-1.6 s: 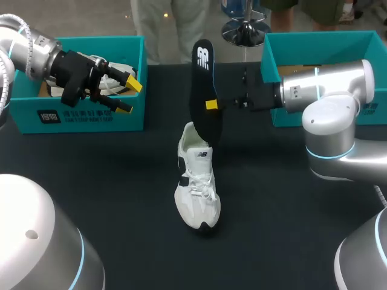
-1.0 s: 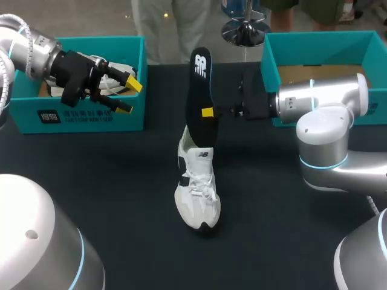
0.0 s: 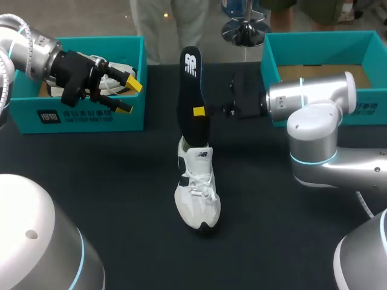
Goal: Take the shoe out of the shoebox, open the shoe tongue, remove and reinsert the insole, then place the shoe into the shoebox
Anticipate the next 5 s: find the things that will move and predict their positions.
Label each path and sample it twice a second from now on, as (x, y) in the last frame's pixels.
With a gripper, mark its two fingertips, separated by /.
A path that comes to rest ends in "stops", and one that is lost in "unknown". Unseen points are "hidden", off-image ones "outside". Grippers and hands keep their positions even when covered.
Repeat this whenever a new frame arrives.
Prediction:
black insole: (193, 99) (192, 109) (191, 118) (192, 123) (194, 127) (195, 131) (195, 139) (195, 145) (195, 151) (195, 157) (194, 162)
robot's right gripper: (194, 112)/(194, 111) (192, 122)/(193, 122) (191, 132)/(192, 132) (192, 144)/(192, 143) (191, 141)/(195, 140) (195, 134)/(196, 133) (196, 142)/(196, 142) (192, 138)/(196, 137) (196, 136)/(196, 136) (195, 149)/(195, 149) (196, 135)/(197, 135)

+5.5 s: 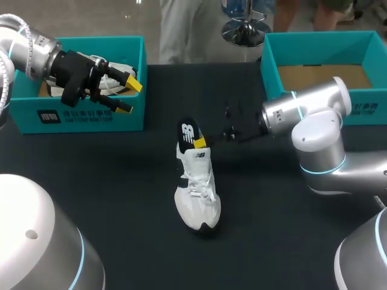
black insole: (193, 166) (195, 167) (194, 169) (195, 174) (195, 175) (195, 176) (196, 178) (196, 178) (196, 178) stops
robot's right gripper: (194, 146)/(194, 146) (193, 143)/(196, 142) (194, 136)/(195, 136) (195, 146)/(195, 146) (194, 143)/(196, 143) (193, 138)/(194, 138) (193, 145)/(193, 145) (191, 139)/(195, 138) (193, 134)/(197, 134) (196, 124)/(200, 125) (199, 125)/(199, 125)

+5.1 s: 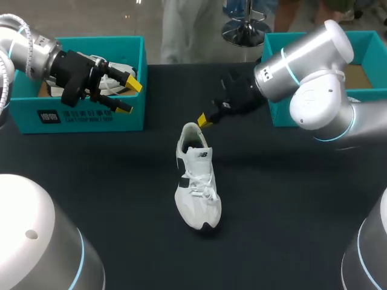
robot's right gripper: (199, 124)/(199, 124) (197, 128)/(197, 128) (196, 130)/(196, 130) (196, 132)/(196, 132) (195, 135)/(195, 135) (196, 144)/(196, 144) (193, 151)/(193, 151) (193, 152)/(193, 152) (195, 161)/(195, 161) (193, 156)/(193, 156) (197, 158)/(197, 158)

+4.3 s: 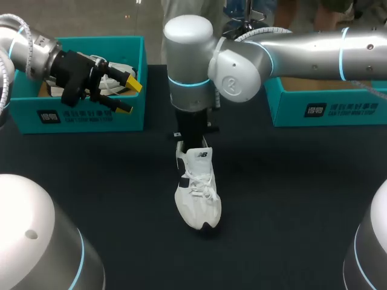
robot's right gripper: (193, 161)/(193, 161) (196, 155)/(196, 155) (196, 160)/(197, 160) (184, 161)/(207, 159) (181, 165)/(212, 162) (178, 168)/(210, 165) (175, 168)/(209, 165) (182, 166)/(204, 164) (194, 166)/(194, 166) (197, 162)/(197, 162) (198, 155)/(198, 155)

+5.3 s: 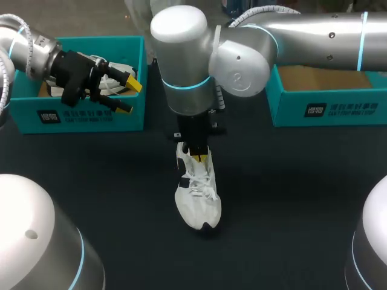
robot's right gripper: (199, 160)/(199, 160) (196, 160)/(196, 160) (198, 159)/(198, 159) (198, 138)/(198, 138) (197, 136)/(197, 136) (201, 135)/(201, 135) (197, 122)/(197, 122) (197, 125)/(197, 113) (192, 132)/(193, 118) (193, 138)/(193, 125) (193, 144)/(193, 133)

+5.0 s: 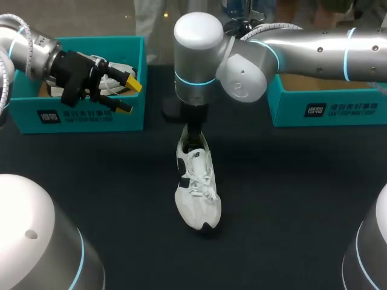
white sneaker: (197, 179) (198, 181) (198, 174) (201, 150) (206, 121) (208, 100) (206, 93) (223, 87) (260, 83) (277, 79) (293, 76)
black insole: (197, 182) (198, 184) (198, 177) (201, 153) (206, 125) (208, 105) (206, 98) (223, 91) (260, 88) (276, 84) (292, 81)
robot's right gripper: (193, 144)/(193, 133) (192, 143)/(192, 137) (191, 136)/(191, 133) (192, 111)/(192, 107) (196, 78)/(196, 75) (198, 51)/(199, 47) (199, 51)/(200, 47) (215, 39)/(215, 35) (256, 41)/(257, 37) (274, 39)/(275, 35) (285, 36)/(285, 33)

